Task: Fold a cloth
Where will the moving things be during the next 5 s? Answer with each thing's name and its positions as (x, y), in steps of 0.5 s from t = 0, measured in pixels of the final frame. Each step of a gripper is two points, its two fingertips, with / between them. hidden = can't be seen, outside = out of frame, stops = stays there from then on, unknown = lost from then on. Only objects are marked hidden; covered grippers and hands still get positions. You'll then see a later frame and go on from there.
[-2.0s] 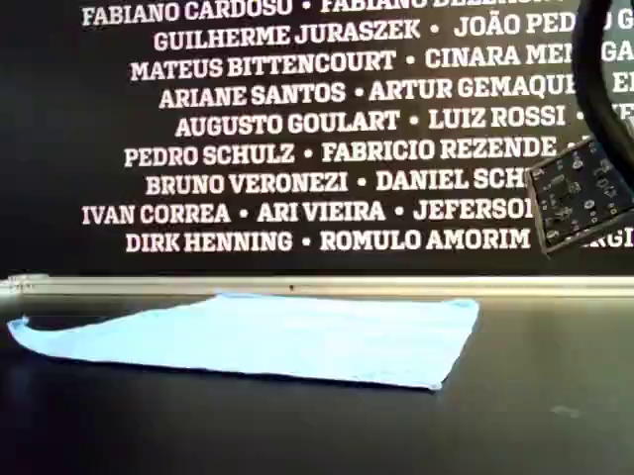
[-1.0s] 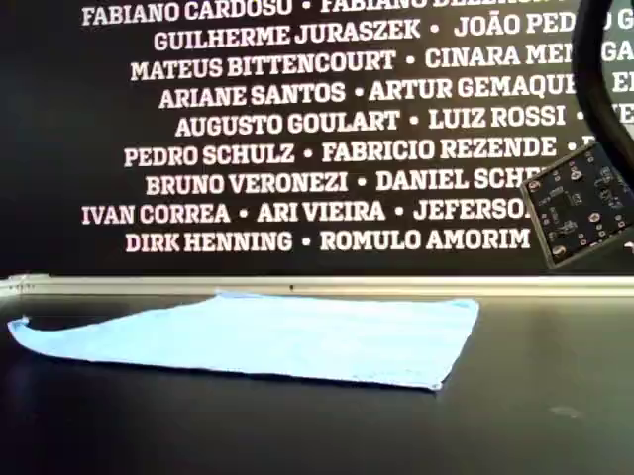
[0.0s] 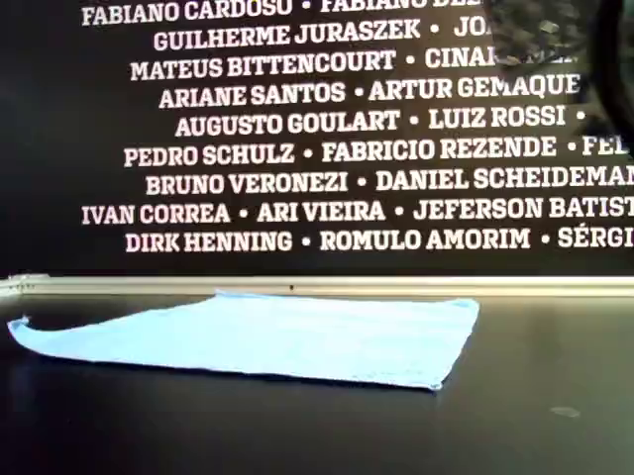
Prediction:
left gripper: outside outside (0, 351)/(12, 320) (1, 360)/(25, 329) (4, 367)/(30, 337) (15, 365)/(40, 336) (36, 359)/(63, 331) (54, 354)/(82, 328) (57, 353)/(81, 331) (57, 353)/(67, 343) (52, 356)/(60, 346)
right gripper: (606, 158)/(584, 131) (503, 265)/(485, 243) (463, 349)/(444, 316) (436, 383)/(417, 349) (422, 395)/(403, 363) (411, 386)/(393, 355) (407, 382)/(389, 352) (403, 377)/(384, 348) (396, 373)/(381, 348) (395, 373)/(388, 361) (401, 372)/(394, 362)

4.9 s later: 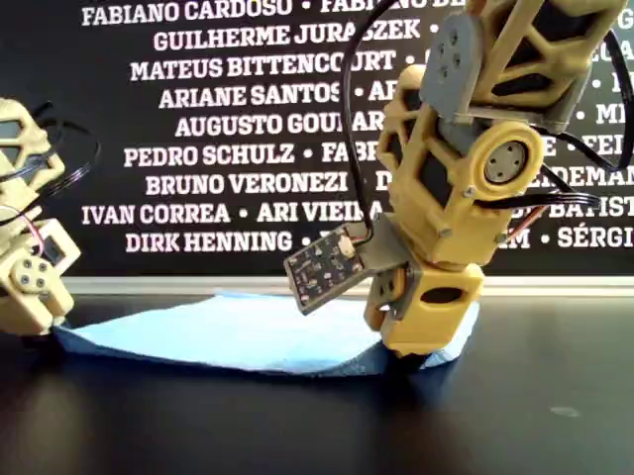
light blue cloth: (283, 335) (269, 337) (258, 342) (249, 346) (249, 346) (244, 319) (261, 307) (273, 302) (276, 308) (276, 312) (276, 316)
left gripper: (57, 353)/(65, 343) (33, 365)/(40, 354) (12, 374)/(17, 363) (0, 381)/(0, 369) (0, 381)/(0, 369) (71, 293)/(75, 285) (116, 269)/(121, 263) (151, 264)/(157, 258) (165, 277)/(171, 268) (165, 275)/(174, 257) (166, 273)/(177, 247)
right gripper: (395, 373)/(388, 362) (425, 369)/(418, 359) (435, 373)/(429, 363) (442, 376)/(436, 365) (442, 376)/(436, 365) (427, 284)/(422, 275) (428, 269)/(423, 261) (426, 269)/(421, 262) (424, 284)/(419, 275) (424, 283)/(418, 271) (424, 282)/(417, 267)

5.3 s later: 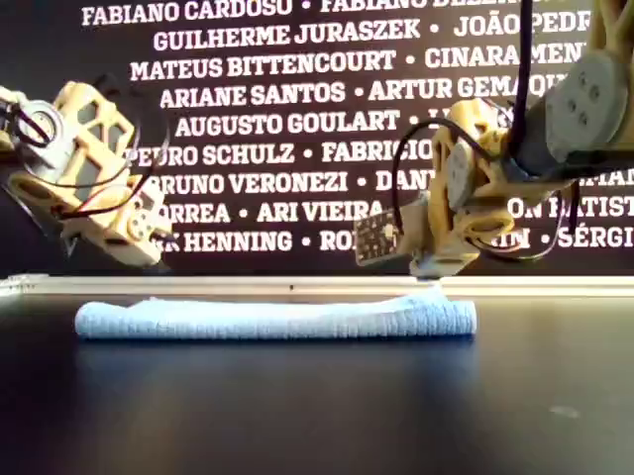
left gripper: (166, 272)/(178, 240) (121, 206)/(137, 179) (75, 141)/(95, 117) outside outside outside outside outside outside outside outside
right gripper: (424, 282)/(416, 264) (448, 211)/(440, 192) (472, 140)/(464, 121) outside outside outside outside (598, 129)/(586, 117) (585, 143)/(574, 130) (561, 225)/(550, 212) (534, 303)/(524, 292)

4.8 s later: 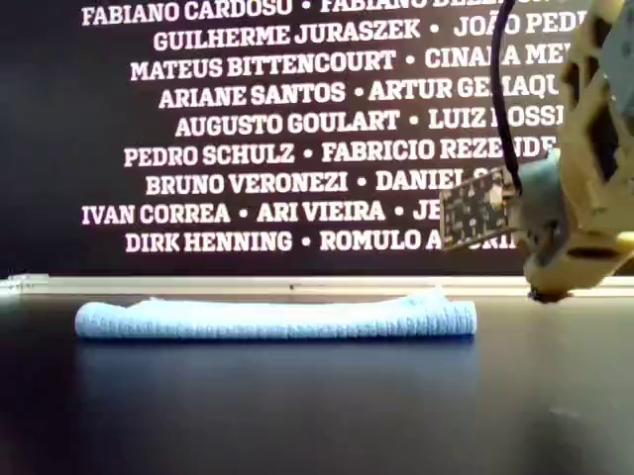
left gripper: outside (35, 304)/(59, 273) (57, 349)/(82, 316) (101, 345)/(124, 310) (127, 340)/(147, 303) (137, 338)/(155, 302) (137, 338)/(155, 302) (137, 338)/(155, 302) (137, 338)/(155, 302) (137, 338)/(154, 304) (137, 338)/(146, 324)
right gripper: (541, 301)/(531, 290) (523, 307)/(514, 295) (510, 345)/(500, 317) (464, 342)/(452, 308) (455, 340)/(444, 305) (454, 340)/(443, 304) (460, 341)/(449, 306) (455, 340)/(443, 305) (446, 336)/(435, 303) (444, 336)/(434, 310) (443, 337)/(436, 323)

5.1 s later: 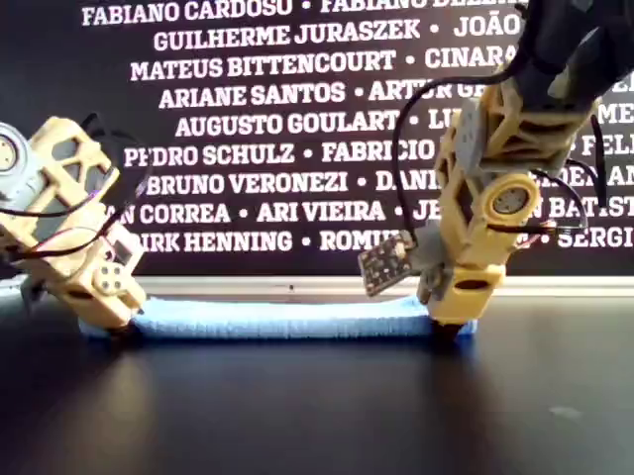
light blue cloth: (277, 320) (271, 323) (273, 330) (280, 337) (276, 339) (272, 350) stops
left gripper: (137, 338)/(145, 328) (103, 347)/(110, 336) (79, 357)/(87, 345) (76, 361)/(82, 349) (57, 346)/(68, 330) (25, 282)/(49, 244) outside outside outside outside outside
right gripper: (443, 337)/(437, 326) (451, 323)/(445, 312) (473, 327)/(466, 315) (485, 342)/(478, 329) (485, 323)/(476, 308) (498, 250)/(480, 226) (526, 121)/(510, 104) (527, 145)/(511, 123) (517, 282)/(498, 243) (500, 372)/(474, 322) (509, 388)/(483, 344)

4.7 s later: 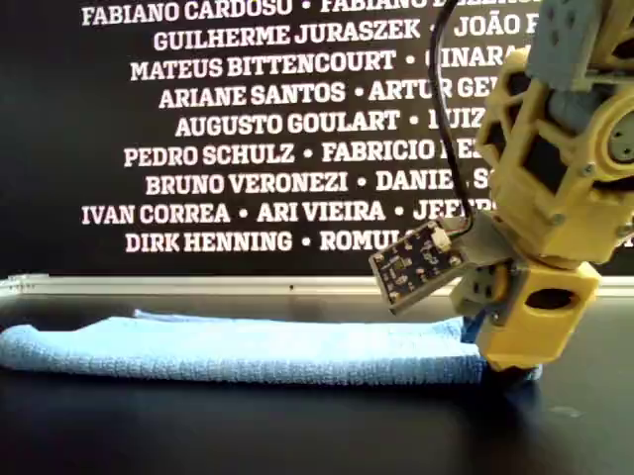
light blue cloth: (272, 350) (272, 350) (275, 349) (277, 326) (231, 321) (179, 325) (157, 333) (149, 339) stops
right gripper: (494, 387)/(466, 341) (519, 388)/(494, 345) (519, 386)/(508, 369) (431, 258)/(421, 248) (277, 218)/(267, 209) (144, 239)/(135, 231) (94, 278)/(83, 270) (105, 301)/(91, 291) (218, 260)/(206, 248) (392, 157)/(383, 148) (531, 120)/(522, 110)

